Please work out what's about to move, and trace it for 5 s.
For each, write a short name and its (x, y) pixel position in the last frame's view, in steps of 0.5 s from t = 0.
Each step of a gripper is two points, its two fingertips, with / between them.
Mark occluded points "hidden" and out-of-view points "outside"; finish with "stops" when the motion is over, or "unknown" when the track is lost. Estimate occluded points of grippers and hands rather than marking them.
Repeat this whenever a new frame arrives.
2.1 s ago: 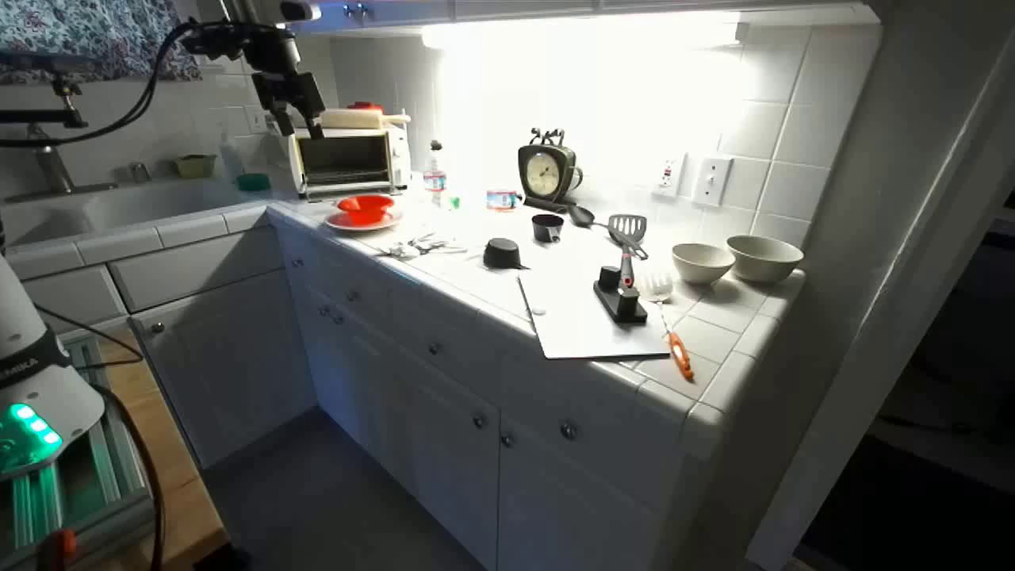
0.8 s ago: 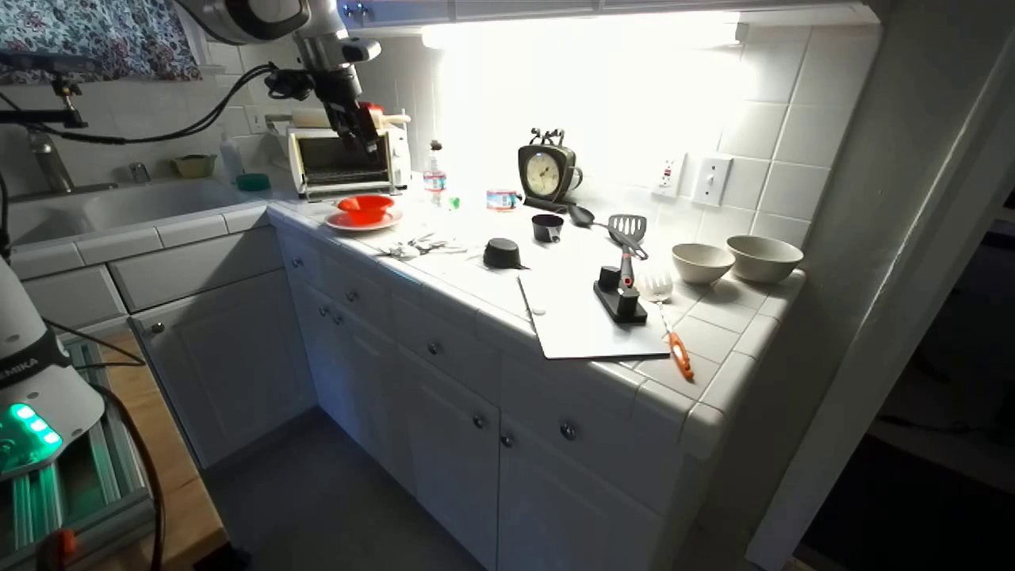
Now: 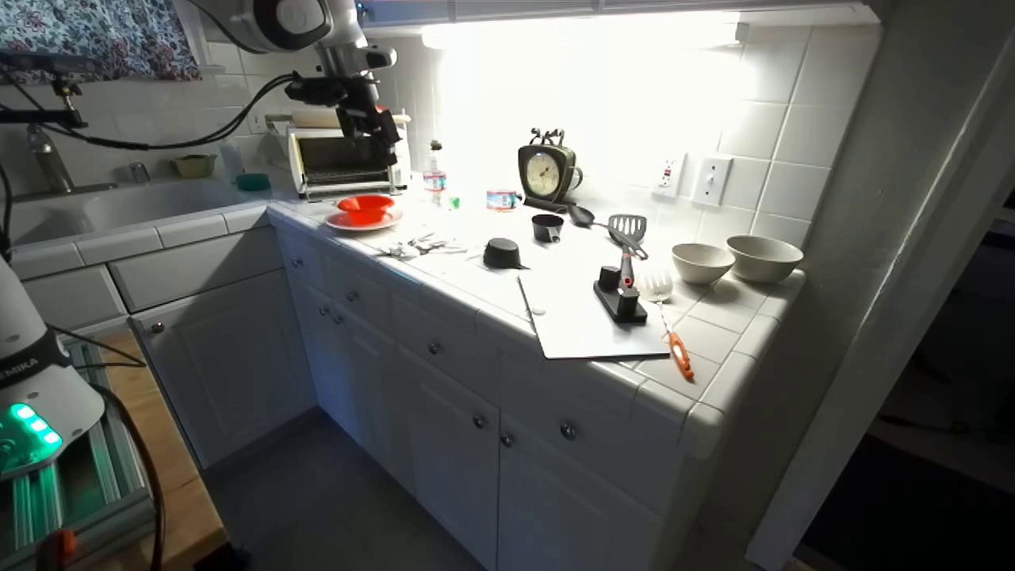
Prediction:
gripper: (393, 164)/(368, 158) (423, 155)/(391, 156) (431, 156)/(399, 158) (434, 160)/(402, 166) (445, 156)/(414, 162) (446, 160)/(414, 163) (446, 165)/(415, 167) (440, 170)/(424, 171) stops

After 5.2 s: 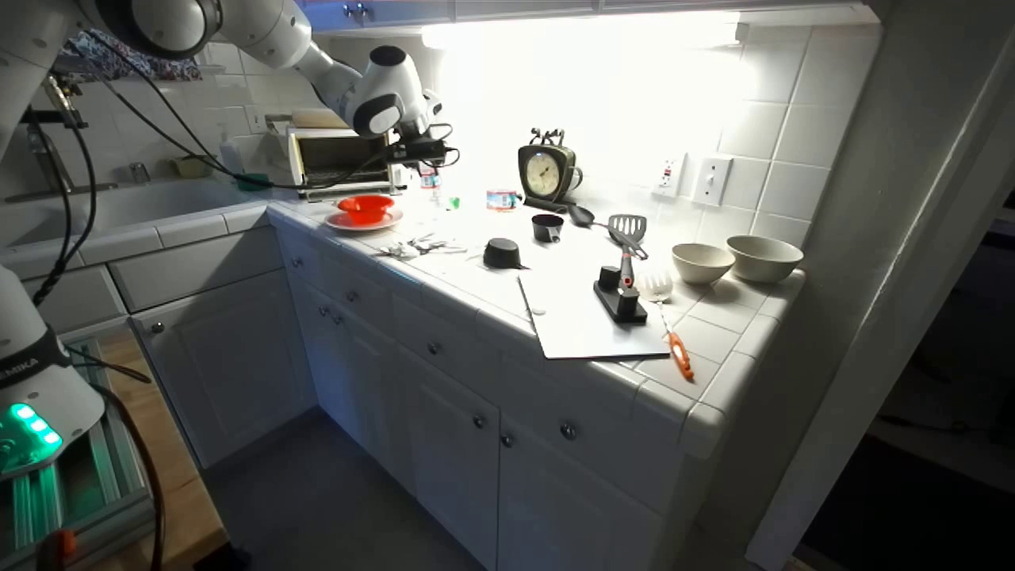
clear plastic water bottle: (430, 182) (430, 178) (423, 165) (403, 163) (387, 168) (388, 169) (391, 166) (397, 156) stops
gripper: (437, 173)/(422, 175) (432, 172)/(428, 173) (423, 160)/(420, 161) (401, 154)/(398, 156) (384, 160)/(382, 162) (386, 161)/(384, 163) (383, 159)/(382, 161) (386, 150)/(386, 152) stops

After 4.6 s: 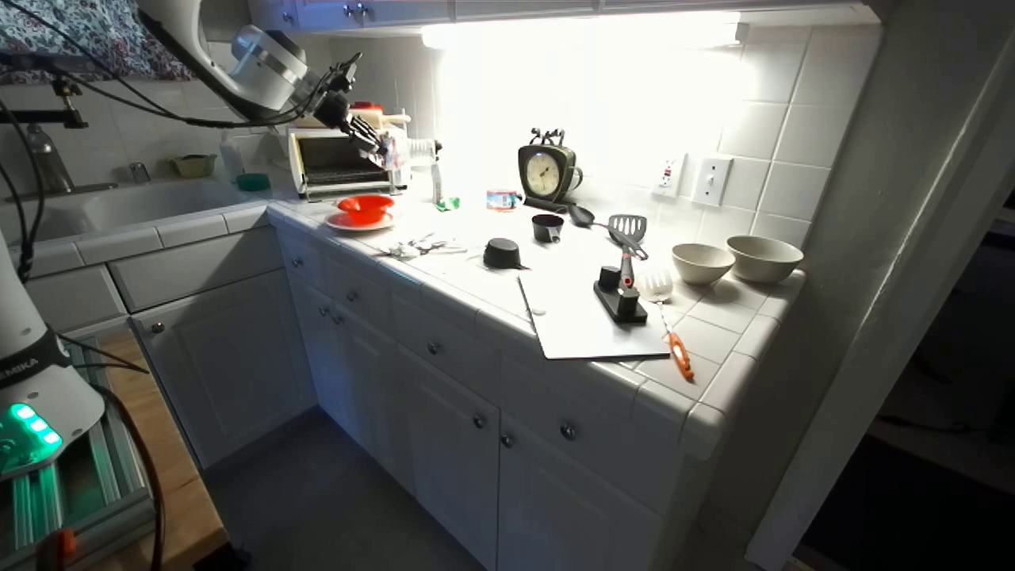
clear plastic water bottle: (400, 152) (401, 151) (401, 149) (400, 145) (400, 143) (400, 140) (401, 134) (403, 128) (405, 124) (406, 119) (405, 113)
gripper: (386, 151)/(386, 152) (388, 150)/(387, 151) (387, 150)/(387, 151) (387, 148)/(386, 149) (388, 146)/(387, 147) (390, 143)/(389, 145) (391, 139)/(391, 141) (392, 133)/(392, 134) (392, 131)/(392, 132) stops

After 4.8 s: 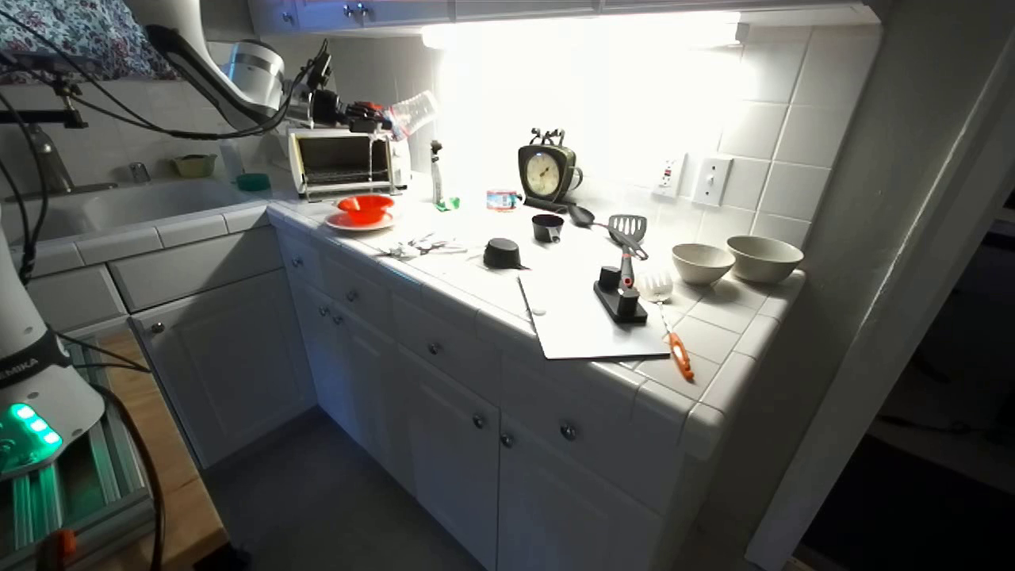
clear plastic water bottle: (406, 116) (404, 109) (402, 101) (399, 91) (397, 82) (395, 76) (393, 72) (392, 71) (392, 71) (393, 77) (399, 95)
gripper: (391, 123)/(391, 125) (390, 120)/(390, 121) (387, 111)/(387, 112) (384, 102)/(385, 104) (382, 96)/(383, 97) (381, 89)/(382, 91) (381, 86)/(381, 88) (379, 86)/(380, 87) (379, 88)/(380, 89) (379, 93)/(380, 95) (379, 100)/(380, 101)

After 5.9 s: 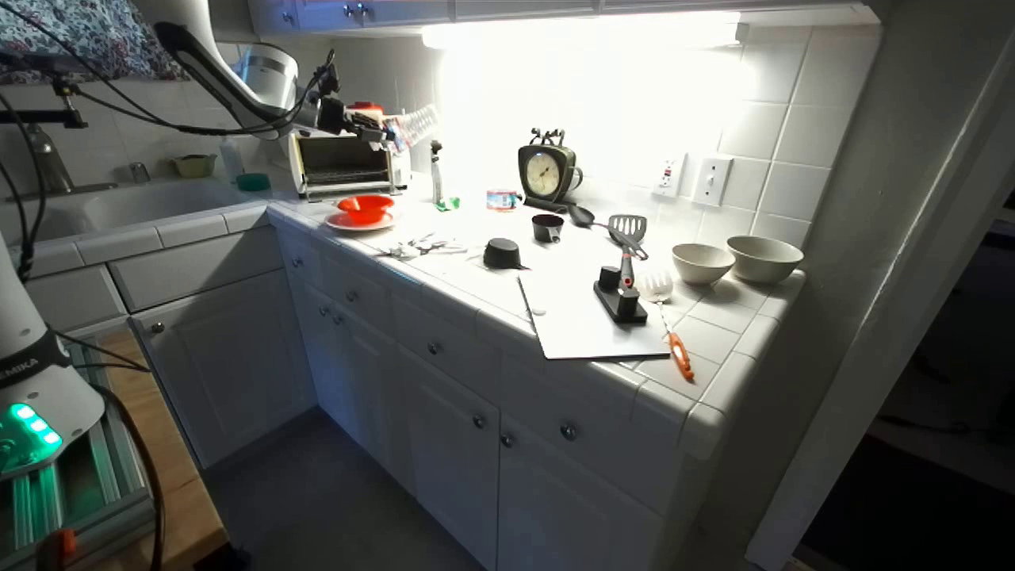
clear plastic water bottle: (409, 128) (414, 152) (414, 175) (415, 192) (417, 205) (417, 217) (410, 222) stops
gripper: (393, 134)/(394, 136) (406, 152)/(406, 153) (404, 178)/(404, 179) (405, 194)/(406, 195) (408, 208)/(409, 208) (406, 207)/(411, 210) (404, 196)/(411, 200) (387, 194)/(389, 205) (375, 197)/(376, 208) (371, 199)/(372, 210) (371, 205)/(372, 211)

